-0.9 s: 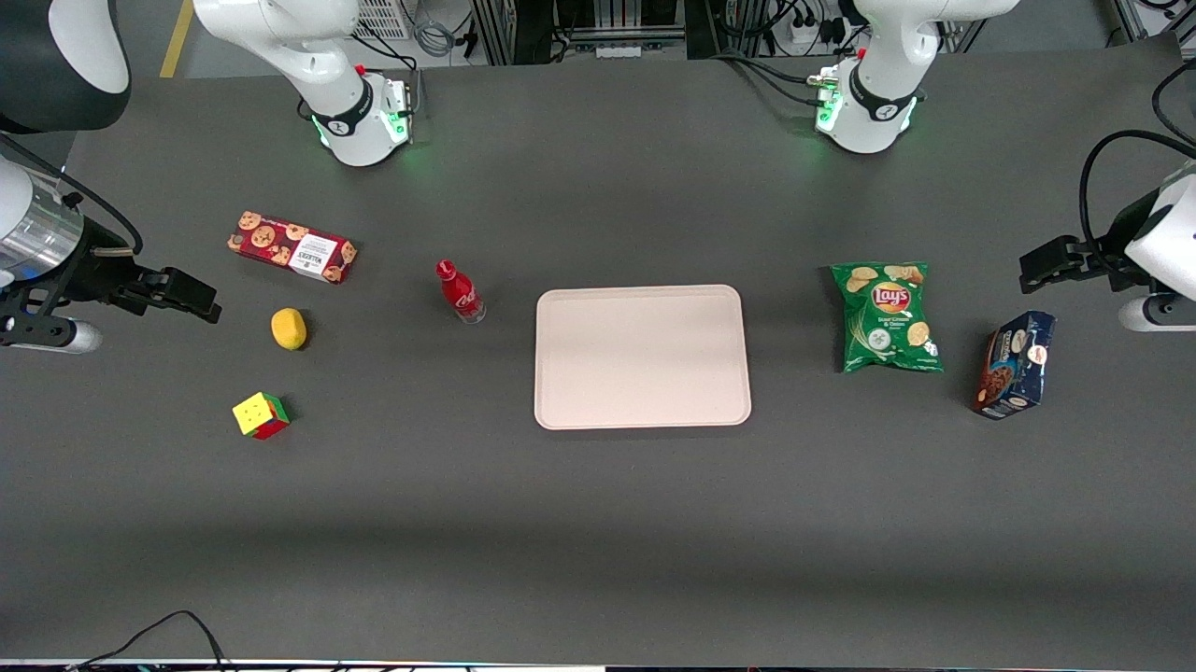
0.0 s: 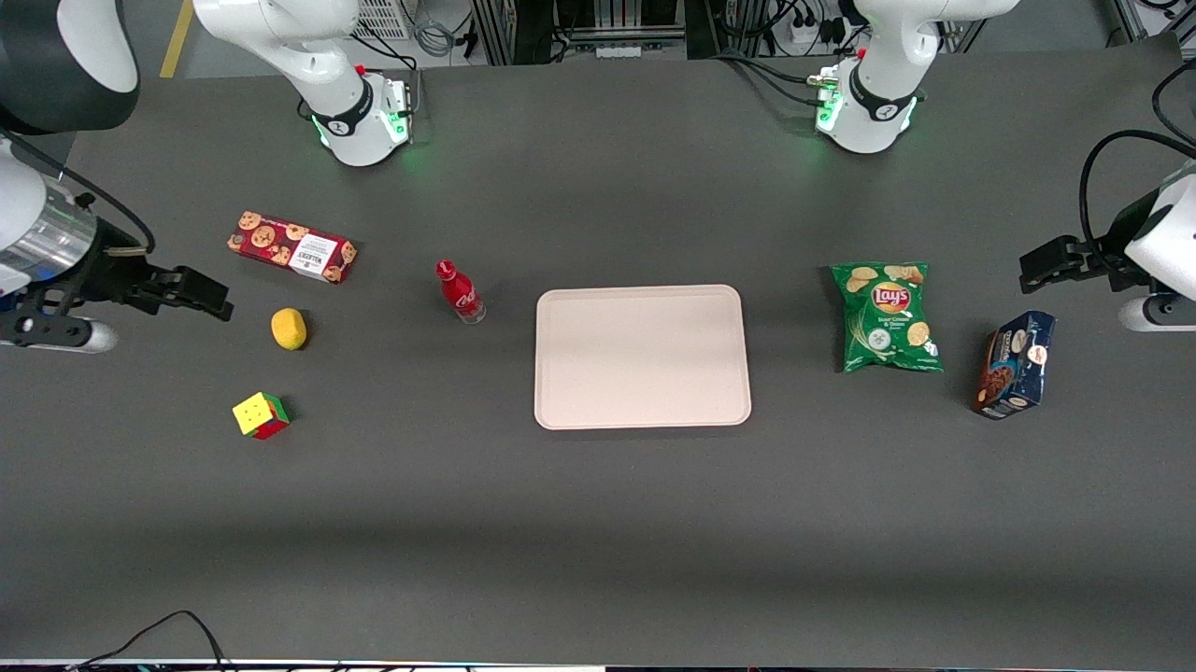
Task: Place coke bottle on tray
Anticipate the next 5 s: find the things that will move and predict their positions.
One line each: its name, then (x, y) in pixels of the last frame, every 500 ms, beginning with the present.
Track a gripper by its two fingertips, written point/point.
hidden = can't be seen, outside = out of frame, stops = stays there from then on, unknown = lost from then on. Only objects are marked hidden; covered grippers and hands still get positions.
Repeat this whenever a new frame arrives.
gripper: (161, 308)/(227, 314) (288, 276)/(357, 269) (367, 241)/(435, 236) (419, 280)/(477, 274) (428, 290)/(481, 284) (427, 285)/(477, 279) (426, 273)/(476, 267) (427, 274)/(477, 267) (430, 278)/(479, 271) (436, 279)/(475, 273) (445, 281)/(469, 277)

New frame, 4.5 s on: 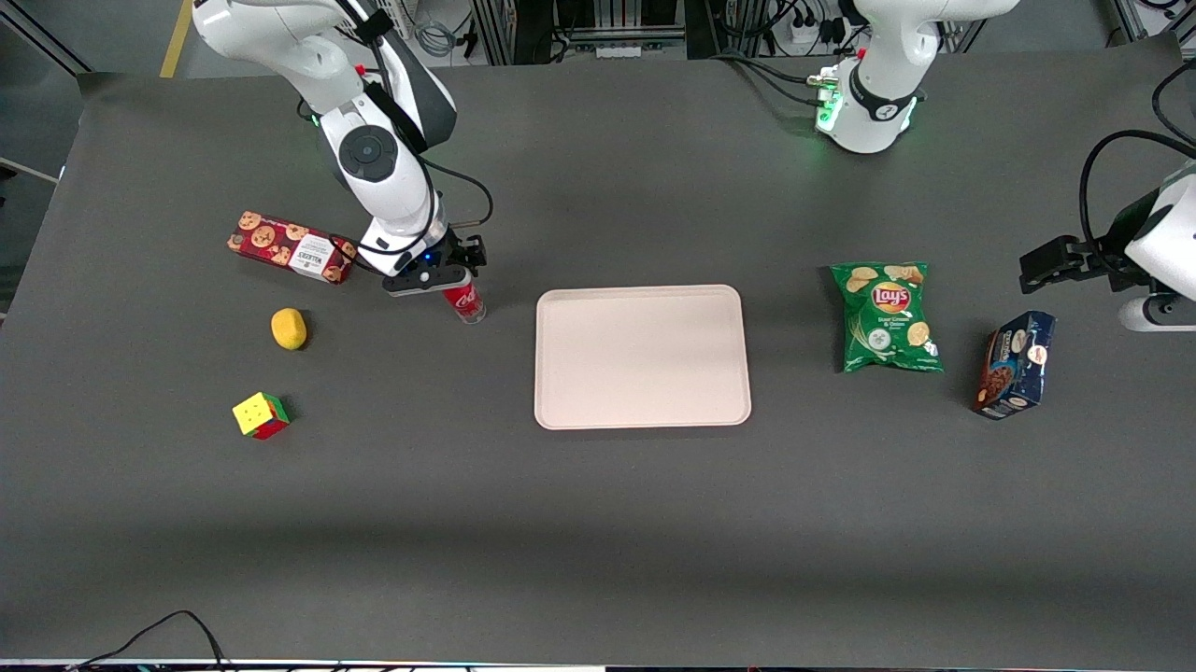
red coke bottle: (460, 293) (455, 290) (451, 287) (487, 287) (543, 316) (560, 351) stops
gripper: (436, 279)/(475, 273) (445, 280)/(469, 277) (432, 270)/(460, 266) (454, 264)/(484, 259) (543, 303)/(571, 300) (543, 338)/(570, 336) (544, 348)/(570, 345) (546, 351)/(572, 348) (533, 351)/(584, 345) (534, 354)/(589, 347) (430, 305)/(498, 290)

